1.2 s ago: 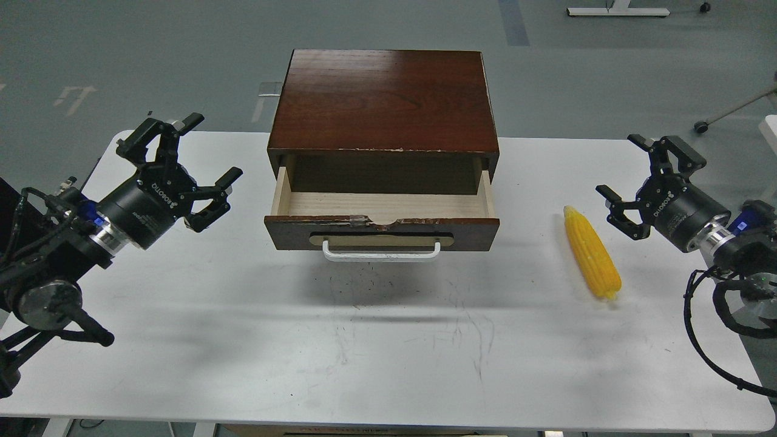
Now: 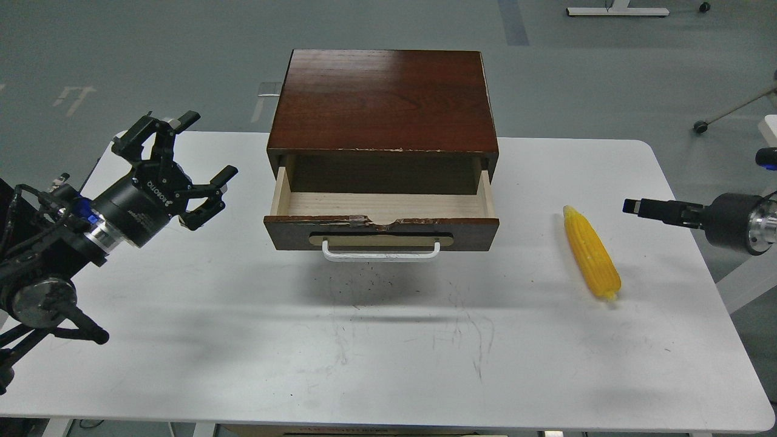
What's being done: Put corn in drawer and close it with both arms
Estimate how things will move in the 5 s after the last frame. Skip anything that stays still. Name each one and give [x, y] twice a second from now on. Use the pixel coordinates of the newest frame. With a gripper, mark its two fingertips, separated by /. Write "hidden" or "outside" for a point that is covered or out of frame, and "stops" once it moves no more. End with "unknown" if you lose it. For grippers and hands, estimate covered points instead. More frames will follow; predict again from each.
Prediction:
yellow corn cob: [591, 252] [591, 252] [591, 239] [578, 139] [474, 143] [382, 168] [389, 181] [396, 191] stops
robot's left gripper: [189, 109]/[227, 159] [188, 109]/[227, 158] [187, 110]/[226, 160] [183, 107]/[222, 157] [181, 105]/[221, 155] [178, 105]/[217, 155] [179, 106]/[218, 156] [180, 104]/[219, 155] [185, 106]/[224, 156] [165, 83]/[207, 135] [340, 97]/[332, 113]
robot's right gripper: [624, 211]/[661, 217] [582, 242]/[617, 241] [589, 258]/[594, 258] [574, 131]/[579, 130] [428, 118]/[432, 113] [396, 185]/[401, 169] [397, 204]/[411, 158] [376, 95]/[411, 64] outside/[562, 35] [622, 81]/[593, 128] [616, 94]/[588, 141]

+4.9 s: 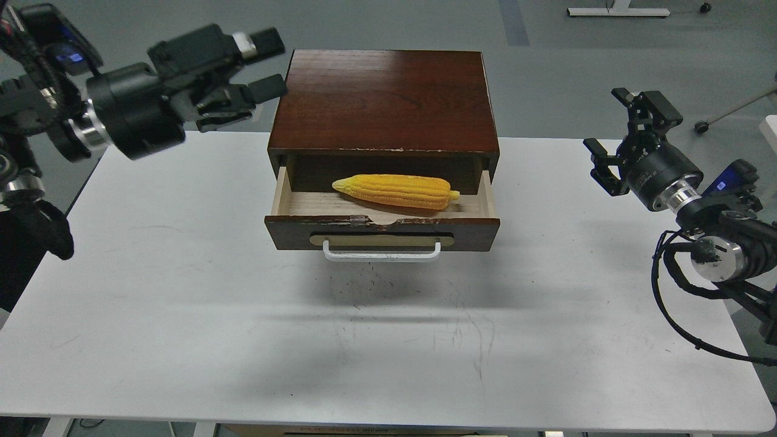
yellow corn cob: [396, 191] [396, 191] [396, 191] [396, 190] [394, 186] [393, 181] [392, 173] [392, 168] hidden hidden hidden
wooden drawer with white handle: [381, 209] [381, 209] [381, 209] [381, 208] [380, 202] [379, 195] [379, 185] [381, 176] [382, 165] [382, 158] [382, 157]
robot's left gripper: [284, 39]/[289, 78] [444, 274]/[441, 269] [413, 291]/[413, 291] [378, 269]/[378, 269] [371, 252]/[371, 252] [359, 238]/[359, 238] [349, 224]/[349, 224] [341, 216]/[341, 216] [344, 203]/[344, 203] [337, 192]/[337, 192] [336, 190]/[336, 190]
robot's right gripper: [616, 92]/[588, 138] [617, 106]/[591, 151] [615, 110]/[589, 155] [612, 114]/[587, 159] [611, 116]/[586, 160] [613, 120]/[588, 164] [613, 123]/[588, 168] [614, 128]/[589, 172] stops

